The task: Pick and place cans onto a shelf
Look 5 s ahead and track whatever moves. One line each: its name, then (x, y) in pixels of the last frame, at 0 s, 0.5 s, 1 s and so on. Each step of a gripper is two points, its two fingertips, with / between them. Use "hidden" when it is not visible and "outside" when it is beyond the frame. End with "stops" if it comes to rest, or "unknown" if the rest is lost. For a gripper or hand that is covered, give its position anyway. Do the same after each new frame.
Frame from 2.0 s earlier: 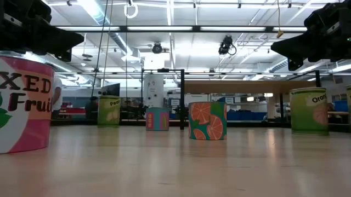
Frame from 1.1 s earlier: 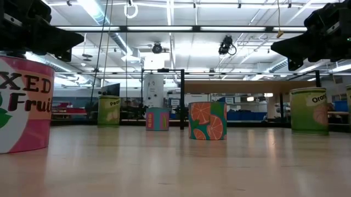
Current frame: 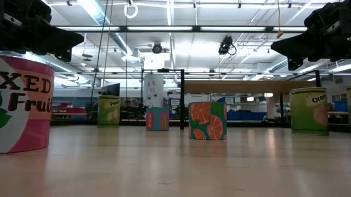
green Oranges can: (309, 111) (309, 111) (309, 111) (309, 111) (309, 111) (310, 112) (314, 115) (318, 118) (319, 119) (314, 118) (305, 103)
robot's right gripper: (271, 45)/(270, 47) (271, 24)/(269, 28) (262, 17)/(260, 22) (274, 5)/(263, 23) (325, 31)/(304, 47) (321, 73)/(301, 81) (312, 90)/(294, 96) (316, 89)/(301, 97) (289, 103)/(319, 104) (280, 120)/(312, 125) (270, 102)/(294, 108)

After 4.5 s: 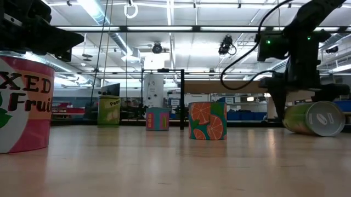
green Oranges can: (314, 118) (305, 103) (245, 34) (242, 51) (248, 67) (249, 71) (250, 71) (250, 71) (251, 71) (264, 70) (269, 70)
robot's left gripper: (83, 39)/(82, 38) (83, 39)/(82, 38) (83, 39)/(82, 38) (83, 39)/(82, 38) (83, 39)/(82, 38) (83, 39)/(82, 38) (87, 40)/(85, 39) (85, 12)/(84, 10) outside outside outside
robot's right gripper: (280, 120)/(312, 125) (270, 102)/(294, 108) (217, 21)/(229, 34) (233, 45)/(246, 47) (239, 58)/(253, 62) (239, 62)/(253, 64) (244, 56)/(260, 59) (242, 49)/(250, 52) (246, 63)/(247, 63) (264, 62)/(264, 62) (263, 56)/(264, 56)

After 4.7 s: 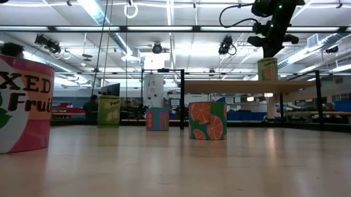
robot's left gripper: outside outside outside outside outside outside outside outside/(25, 68) (3, 93)/(44, 90) (40, 104)/(71, 97) (132, 69)/(154, 56)
robot's right gripper: (265, 62)/(265, 62) (265, 62)/(265, 62) (268, 62)/(268, 62) (271, 62)/(271, 62) (274, 60)/(274, 60) (243, 36)/(243, 36) (221, 0)/(224, 6) outside/(226, 9) outside/(226, 12) outside/(226, 13) outside/(241, 11)

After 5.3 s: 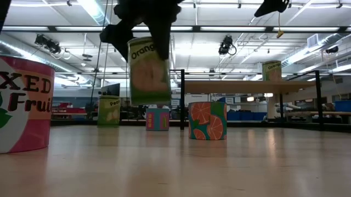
green Oranges can: (149, 71) (181, 101) (205, 86) (194, 105) (200, 105) (204, 105) (204, 105) (204, 105) (204, 105) (204, 105) (198, 104)
robot's left gripper: (140, 74)/(165, 61) (165, 104)/(203, 89) (190, 92)/(228, 72) (183, 95)/(217, 83) (188, 83)/(221, 67) (186, 69)/(217, 51) (113, 30)/(128, 24) (110, 22)/(117, 23) (104, 21)/(111, 19) (103, 16)/(108, 13) (104, 16)/(109, 13)
robot's right gripper: outside/(255, 17) outside/(256, 10) outside/(260, 9) outside/(254, 6) outside/(256, 15) outside/(242, 27) (228, 40)/(213, 59) (188, 42)/(208, 61) (178, 42)/(210, 62) (189, 56)/(217, 72) (189, 67)/(214, 77)

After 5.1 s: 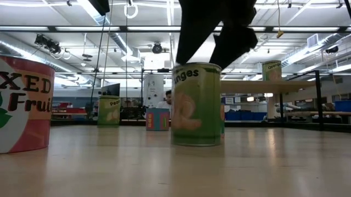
green Oranges can: (196, 104) (197, 100) (219, 33) (248, 45) (278, 56) (283, 63) (287, 65) (288, 66) (287, 66) (285, 66) (283, 67)
robot's left gripper: (104, 16)/(109, 13) (104, 16)/(109, 13) (105, 17)/(109, 14) (137, 2)/outside outside outside outside outside outside outside outside
robot's right gripper: (183, 69)/(208, 82) (175, 90)/(194, 98) (210, 21)/(215, 36) (258, 15)/(251, 24) (279, 46)/(272, 48) (278, 58)/(273, 60) (280, 60)/(278, 62) (276, 54)/(274, 55) (287, 40)/(303, 46) (278, 56)/(299, 60) (275, 55)/(294, 60)

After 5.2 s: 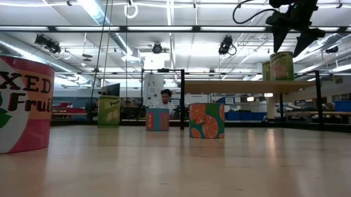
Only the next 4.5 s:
green Pears can: hidden hidden hidden hidden (349, 110) (345, 110) (337, 110) (329, 110) stops
robot's right gripper: (275, 53)/(294, 58) (285, 29)/(302, 40) (334, 38)/(341, 55) outside outside (301, 72)/(318, 82) (292, 38)/(307, 52) (291, 65)/(306, 77) (285, 76)/(305, 84) (306, 91)/(325, 96)

